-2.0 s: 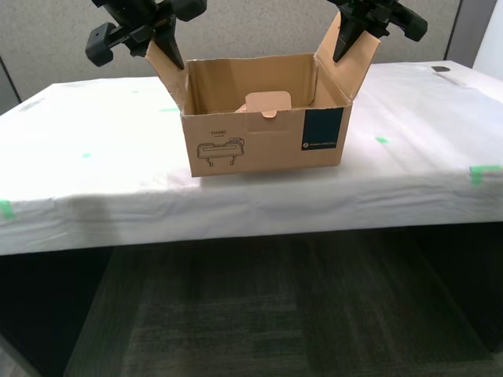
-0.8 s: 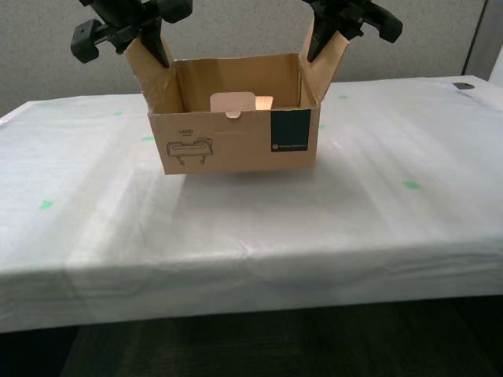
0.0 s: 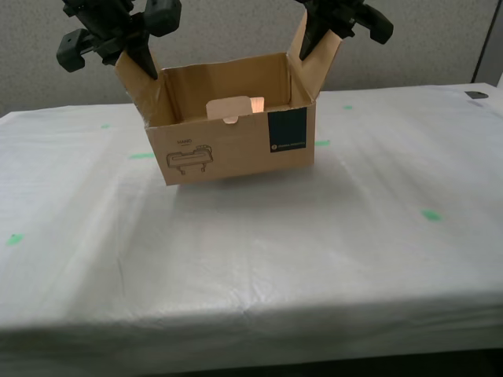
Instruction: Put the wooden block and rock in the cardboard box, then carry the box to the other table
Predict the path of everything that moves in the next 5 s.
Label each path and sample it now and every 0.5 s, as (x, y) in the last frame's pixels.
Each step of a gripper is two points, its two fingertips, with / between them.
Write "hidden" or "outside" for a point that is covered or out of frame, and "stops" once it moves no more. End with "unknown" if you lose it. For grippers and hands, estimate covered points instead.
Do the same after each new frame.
open cardboard box: (231, 114) (226, 118) (229, 120) (229, 117) (229, 126) (230, 126) (231, 125) (232, 128) stops
light wooden block: (251, 113) (247, 116) (247, 117) (246, 115) (246, 126) (248, 125) (248, 123) (251, 127) (256, 131) stops
left gripper: (152, 81)/(156, 79) (150, 85)/(154, 83) (154, 91)/(158, 90) (155, 86)/(159, 85) (158, 87)/(162, 86) (157, 95)/(161, 94) (158, 96)/(162, 94) (156, 94)/(164, 92) (149, 93)/(170, 90) (139, 93)/(177, 89) (134, 96)/(176, 91)
right gripper: (301, 60)/(305, 61) (297, 67)/(301, 68) (296, 69)/(299, 70) (297, 70)/(301, 70) (302, 88)/(305, 89) (300, 82)/(304, 83) stops

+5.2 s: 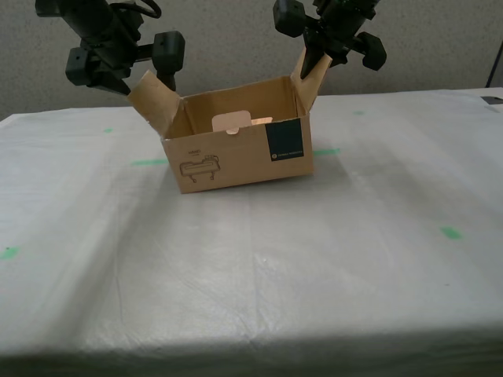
open cardboard box: (235, 131) (235, 130) (235, 130) (239, 133) (242, 135) stops
left gripper: (132, 97)/(175, 92) (131, 99)/(175, 94) (131, 99)/(174, 94) (131, 100)/(174, 95) (130, 101)/(173, 97) (130, 101)/(173, 97) (127, 88)/(170, 85) (106, 49)/(154, 44) (83, 16)/(134, 10) outside (33, 51)/(89, 43)
right gripper: (302, 79)/(306, 80) (300, 77)/(304, 78) (300, 77)/(304, 78) (293, 73)/(311, 78) (285, 70)/(319, 79) (281, 68)/(323, 79) (282, 60)/(325, 74) (293, 29)/(338, 40) (308, 0)/(355, 2) outside (404, 9)/(458, 16)

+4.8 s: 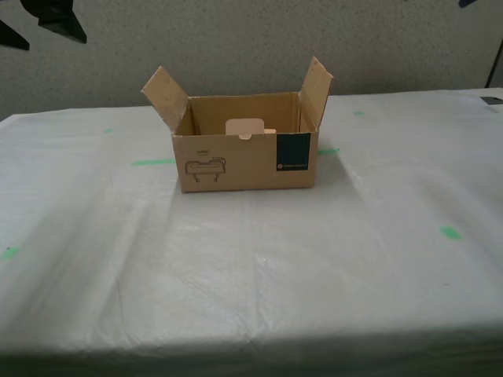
left gripper: (29, 50)/(86, 43) (39, 51)/(93, 43) (46, 52)/(97, 43) stops
right gripper: (406, 0)/(461, 7) (400, 23)/(453, 31) (395, 42)/(446, 50) stops

